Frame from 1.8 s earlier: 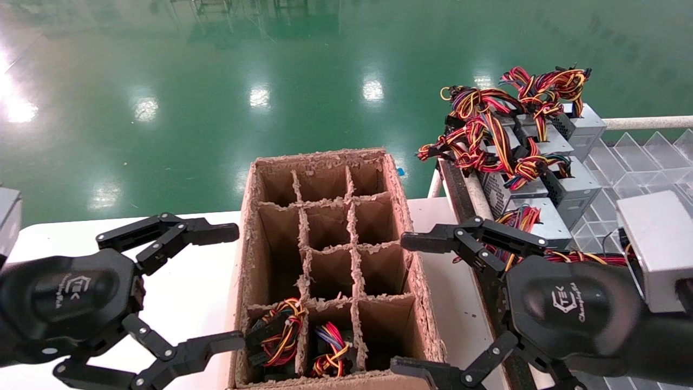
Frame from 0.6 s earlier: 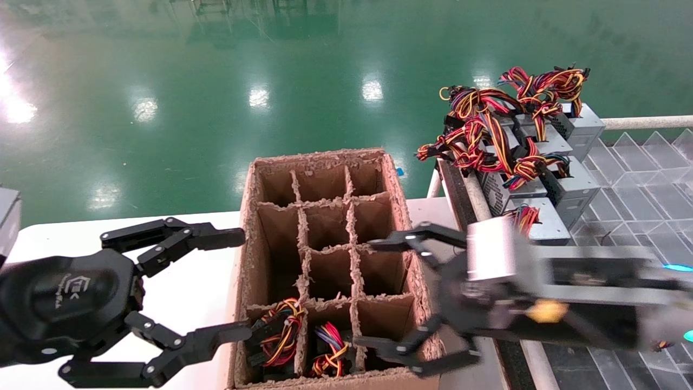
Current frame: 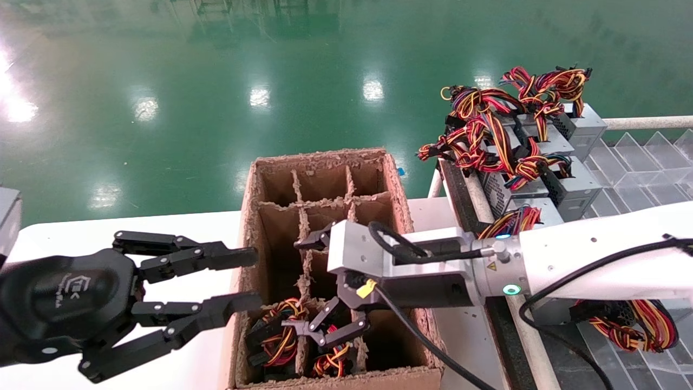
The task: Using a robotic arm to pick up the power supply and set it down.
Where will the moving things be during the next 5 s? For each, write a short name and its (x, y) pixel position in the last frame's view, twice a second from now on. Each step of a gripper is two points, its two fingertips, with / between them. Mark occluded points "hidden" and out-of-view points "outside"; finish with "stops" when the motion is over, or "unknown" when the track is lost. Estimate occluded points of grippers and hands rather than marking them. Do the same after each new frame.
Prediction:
gray power supply with colored cables: (277, 342) (277, 342) (277, 342) (276, 341) (276, 336) (277, 327) (277, 270) (289, 182) (378, 133) (513, 112) (648, 91)
robot's left gripper: (258, 304)/(255, 255) (261, 285)/(260, 270) stops
robot's right gripper: (307, 338)/(313, 274) (304, 358)/(309, 297) (303, 357)/(307, 305) (299, 344)/(301, 315) (293, 326)/(294, 317) (286, 299)/(287, 294) (284, 220)/(284, 215) (300, 109)/(301, 103) outside outside outside

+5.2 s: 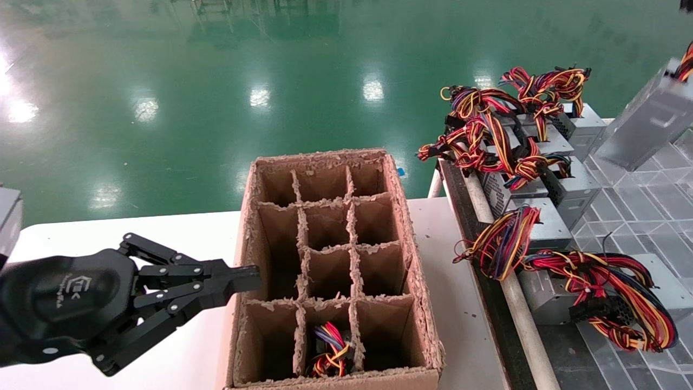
gray power supply with colored cables: (650, 113) (633, 132) (616, 134) (619, 139) (621, 143) (624, 146) (626, 148) (629, 151) (614, 157) (605, 163) (605, 163)
robot's right gripper: outside outside (681, 72)/(684, 69) outside (679, 67)/(681, 64) (678, 64)/(680, 60) outside outside (664, 90)/(666, 87) (635, 107)/(637, 103) (618, 108)/(623, 98)

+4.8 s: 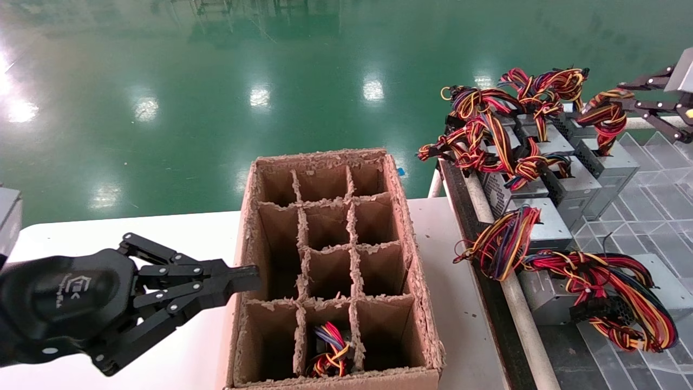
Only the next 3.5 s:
robot's left gripper: (261, 280)/(261, 275) (261, 280)/(261, 275) (261, 280)/(261, 275) (261, 282)/(260, 273) (260, 297)/(257, 260) (252, 322)/(247, 243) (243, 336)/(239, 234) (242, 338)/(238, 233)
robot's right gripper: (628, 109)/(631, 102) (597, 102)/(609, 79) (548, 137)/(569, 88) (499, 193)/(517, 132) (458, 256)/(469, 186) (426, 343)/(430, 252) (418, 387)/(418, 281) (419, 377)/(420, 275)

